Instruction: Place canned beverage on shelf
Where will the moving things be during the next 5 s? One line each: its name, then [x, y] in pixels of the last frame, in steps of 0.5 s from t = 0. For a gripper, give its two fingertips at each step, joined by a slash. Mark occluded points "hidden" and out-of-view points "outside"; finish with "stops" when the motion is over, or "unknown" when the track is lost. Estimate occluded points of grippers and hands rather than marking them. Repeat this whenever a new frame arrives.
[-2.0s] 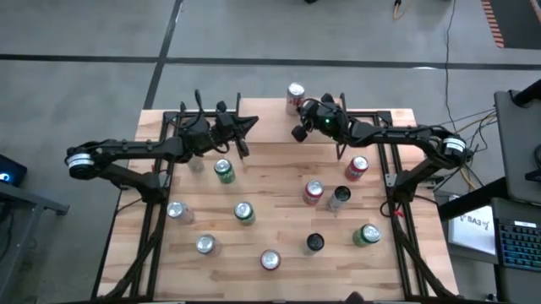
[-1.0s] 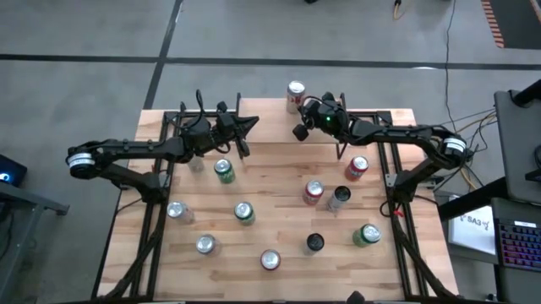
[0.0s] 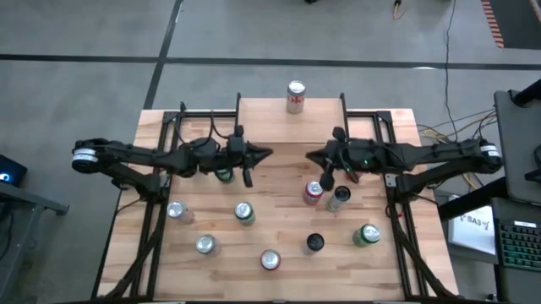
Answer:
robot's left gripper: [273, 152]/[273, 152] [271, 176]/[271, 176] [241, 196]/[241, 196] [238, 218]/[238, 218] [241, 216]/[241, 217] [241, 202]/[241, 216] [242, 199]/[243, 219] [245, 201]/[245, 221] [244, 200]/[245, 220] [249, 206]/[250, 225] [250, 209]/[250, 225]
robot's right gripper: [305, 158]/[306, 157] [316, 189]/[316, 188] [325, 200]/[325, 200] stops

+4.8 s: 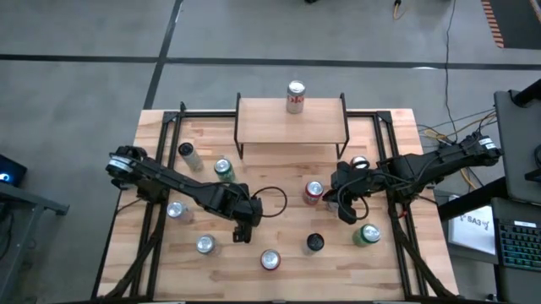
robot's left gripper: [250, 209]/[250, 226] [248, 207]/[248, 224] [252, 196]/[251, 214] [257, 181]/[254, 198] [269, 131]/[272, 149] [265, 115]/[267, 131] [266, 116]/[268, 132] [267, 112]/[269, 128] stops

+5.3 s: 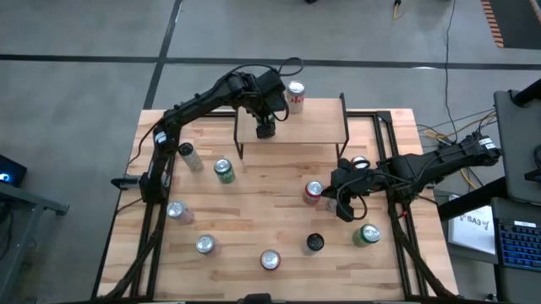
robot's left gripper: [269, 107]/[272, 127] [264, 99]/[267, 119] [262, 103]/[263, 124] [253, 115]/[255, 138] [242, 126]/[246, 146] [238, 131]/[243, 147] [240, 136]/[243, 142] [241, 139]/[241, 139] [235, 129]/[235, 129] [236, 113]/[236, 113] [244, 107]/[244, 107]
robot's right gripper: [321, 195]/[321, 195] [319, 190]/[319, 189] [303, 172]/[303, 171] [294, 149]/[294, 148] [291, 131]/[291, 131] [284, 126]/[284, 125] [279, 122]/[280, 121] [269, 121]/[269, 120] [267, 118]/[267, 117] [271, 106]/[272, 105] [273, 100]/[273, 100]

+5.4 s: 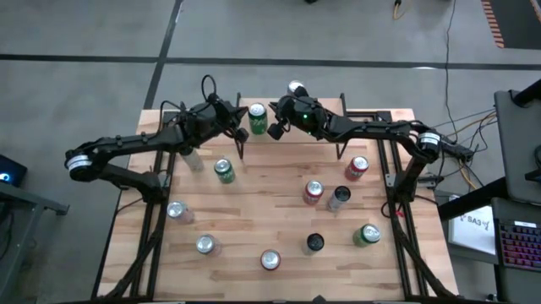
robot's left gripper: [248, 109]/[248, 109] [249, 118]/[249, 118] [240, 119]/[240, 119] [241, 125]/[241, 125] [241, 128]/[241, 128] [240, 128]/[240, 128] [240, 128]/[240, 128] [239, 128]/[239, 128] [229, 111]/[229, 111] [238, 116]/[238, 116] [239, 124]/[239, 124]
robot's right gripper: [269, 105]/[270, 104] [267, 109]/[267, 108] [264, 112]/[265, 111] [264, 112]/[264, 111] [269, 113]/[270, 112] [264, 129]/[264, 129] [262, 124]/[262, 123] stops

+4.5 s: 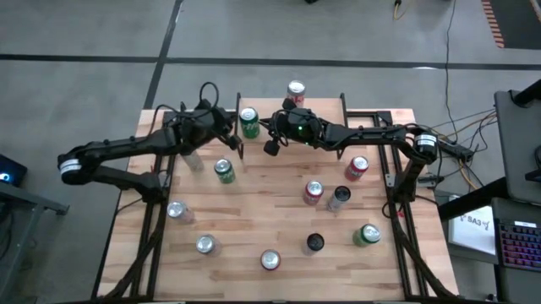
robot's left gripper: [238, 116]/[238, 116] [239, 124]/[239, 124] [234, 126]/[234, 126] [234, 128]/[234, 128] [234, 109]/[234, 109] [239, 112]/[239, 112] [239, 109]/[239, 109] [242, 115]/[242, 115] [237, 115]/[237, 115] [240, 120]/[240, 120] [237, 122]/[237, 122]

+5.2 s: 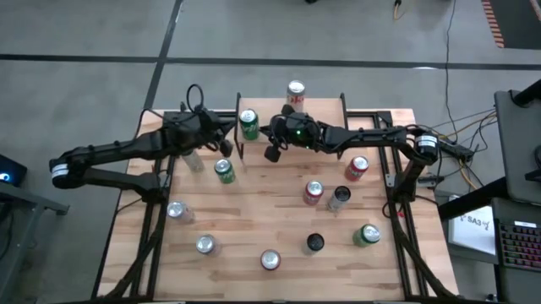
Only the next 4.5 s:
robot's left gripper: [235, 122]/[235, 122] [238, 119]/[238, 119] [237, 120]/[237, 120] [242, 133]/[242, 133] [249, 155]/[249, 155] stops
robot's right gripper: [259, 129]/[260, 129] [259, 130]/[259, 129] [261, 131]/[261, 131] [265, 142]/[265, 141] [280, 161]/[280, 160] [300, 167]/[300, 166] [317, 176]/[317, 176] [341, 184]/[342, 184] [358, 168]/[358, 168] [362, 157]/[363, 156]

